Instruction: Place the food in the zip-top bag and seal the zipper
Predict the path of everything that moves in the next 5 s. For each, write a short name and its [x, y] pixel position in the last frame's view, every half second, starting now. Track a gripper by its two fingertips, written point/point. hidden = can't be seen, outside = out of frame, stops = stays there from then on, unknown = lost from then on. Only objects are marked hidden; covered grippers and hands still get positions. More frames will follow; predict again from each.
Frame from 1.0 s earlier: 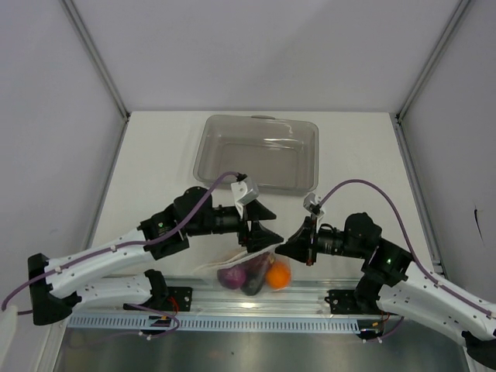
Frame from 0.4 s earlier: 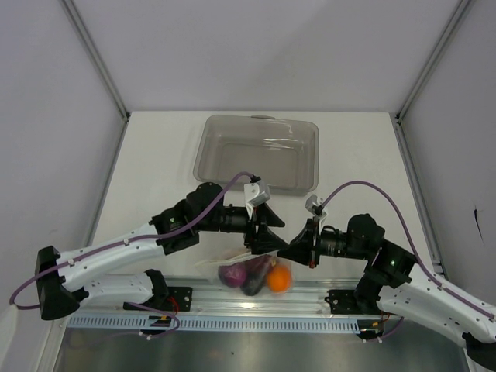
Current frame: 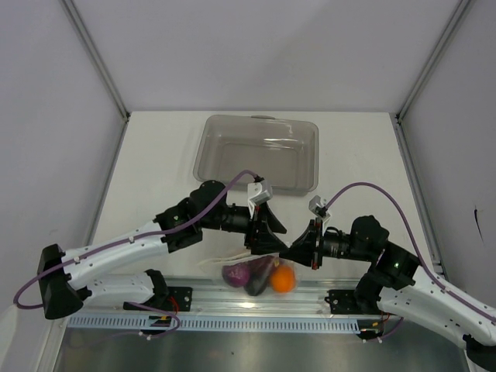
clear zip-top bag of food: [253, 272] [253, 271] [253, 271] [267, 265] [274, 261] [273, 259] [266, 266] stops
robot's left gripper: [287, 232]/[289, 248] [288, 240]/[289, 247] [288, 244]/[288, 244] [285, 238]/[285, 239] [273, 239]/[273, 239] [251, 244]/[251, 244] [243, 249]/[243, 249] [246, 251]/[246, 251] stops
robot's right gripper: [279, 254]/[279, 254] [278, 253]/[278, 253] [277, 253]/[277, 253] [282, 241]/[282, 241] [295, 230]/[295, 230] [301, 227]/[301, 227] [298, 232]/[303, 229] [275, 243]/[282, 229] [267, 256]/[270, 245] [263, 255]/[265, 247] [262, 246]/[262, 246]

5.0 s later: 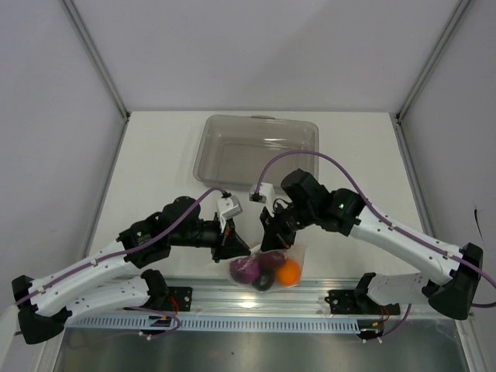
clear zip-top bag of food: [268, 268] [276, 256] [280, 257] [281, 252] [300, 228] [330, 212] [355, 208] [363, 211] stops
robot's left gripper: [250, 251]/[250, 251] [241, 245]/[241, 245] [229, 241]/[229, 241] [215, 221]/[235, 240] [208, 207]/[230, 225] [219, 214]/[239, 233] [227, 218]/[244, 238] [226, 221]/[243, 240] [228, 224]/[244, 243] [230, 225]/[247, 241] [241, 237]/[249, 249]
robot's right gripper: [262, 248]/[262, 248] [274, 236]/[274, 236] [286, 237]/[286, 237] [291, 233]/[291, 233] [317, 214]/[317, 214] [356, 202]/[356, 202] [390, 204]/[390, 204] [391, 205]/[396, 210] [387, 191]/[408, 212] [320, 192]/[348, 202] [310, 220]/[338, 227]

